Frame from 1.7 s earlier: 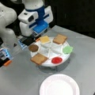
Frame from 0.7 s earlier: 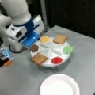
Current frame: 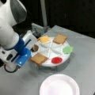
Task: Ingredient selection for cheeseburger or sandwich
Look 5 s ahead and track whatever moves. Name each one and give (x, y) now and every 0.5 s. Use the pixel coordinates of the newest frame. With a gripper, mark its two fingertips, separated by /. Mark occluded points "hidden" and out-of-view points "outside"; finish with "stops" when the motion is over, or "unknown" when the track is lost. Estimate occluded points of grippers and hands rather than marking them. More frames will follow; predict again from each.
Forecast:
gripper: (24, 63)/(33, 52) (27, 70)/(33, 58) (26, 66)/(32, 55) (27, 64)/(32, 53) (33, 63)/(37, 52) (35, 64)/(39, 53) (35, 64)/(39, 53) (35, 65)/(39, 53) (36, 64)/(39, 53) (36, 64)/(39, 54) (37, 60)/(38, 58)

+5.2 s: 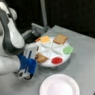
bread slice: (40, 58) (37, 59) (37, 60) (39, 62) (46, 69) (53, 79) (61, 88) (63, 92) (61, 91) (61, 91) (62, 92)
gripper: (37, 59)/(38, 57) (36, 60)/(36, 58) (34, 59)/(34, 57) (36, 61)/(36, 59) (41, 69)/(42, 67) (58, 81)/(59, 79) (62, 89)/(63, 87) (60, 93)/(60, 91) (58, 92)/(58, 90) (58, 92)/(58, 90) (59, 93)/(60, 91)

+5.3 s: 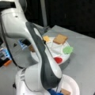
bread slice: (62, 92) (61, 93) (61, 92) (60, 92) (60, 92) (61, 90) hidden hidden hidden (62, 89) (62, 89)
gripper: (60, 93)/(60, 91) (59, 93)/(59, 92) (57, 93)/(58, 92) (57, 93)/(58, 90) outside/(59, 85) outside/(62, 82) (62, 89)/(66, 74) (57, 89)/(62, 74) (50, 92)/(55, 76) (47, 78)/(54, 63) (48, 56)/(57, 43)

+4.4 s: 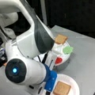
gripper: (47, 82)/(53, 67) (49, 58)/(57, 45) (42, 50)/(51, 39) (38, 41)/(46, 32) (41, 37)/(49, 29) (43, 40)/(51, 33) (46, 46)/(53, 39) (43, 50)/(50, 42) (43, 50)/(50, 43) (44, 47)/(52, 40) (45, 49)/(53, 42)

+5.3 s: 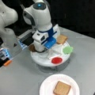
bread slice: (61, 39) (61, 39) (61, 39) (61, 39) (58, 39) (54, 38) (53, 38) hidden (47, 38) stops
brown burger patty: (34, 48) (34, 48) (34, 48) (34, 48) (33, 50) (33, 53) (34, 55) (35, 57) (36, 58) stops
yellow cheese slice: hidden hidden hidden hidden hidden (39, 42) (37, 44) (36, 45) (35, 46) stops
green lettuce leaf: (68, 50) (68, 50) (68, 50) (68, 50) (68, 48) (67, 46) (66, 44) (64, 42) (63, 41) stops
red tomato slice: (57, 61) (57, 61) (57, 61) (57, 60) (59, 59) (63, 57) (65, 56) (66, 54) (67, 52) stops
gripper: (46, 51)/(54, 44) (47, 52)/(55, 45) (47, 52)/(55, 45) (46, 53)/(53, 46) (48, 52)/(53, 45) (50, 53)/(50, 45) (50, 53)/(50, 45) (52, 53)/(48, 46) (52, 53)/(48, 46) (52, 53)/(48, 46) (51, 53)/(48, 46)

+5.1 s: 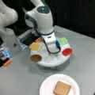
gripper: (51, 53)/(48, 46) (52, 53)/(49, 45) (52, 45)/(50, 37) (49, 38)/(50, 31) (45, 34)/(48, 27) (39, 36)/(46, 29) (33, 40)/(42, 32) (29, 44)/(38, 36) (24, 51)/(32, 41) (24, 57)/(31, 45) (26, 59)/(31, 47)

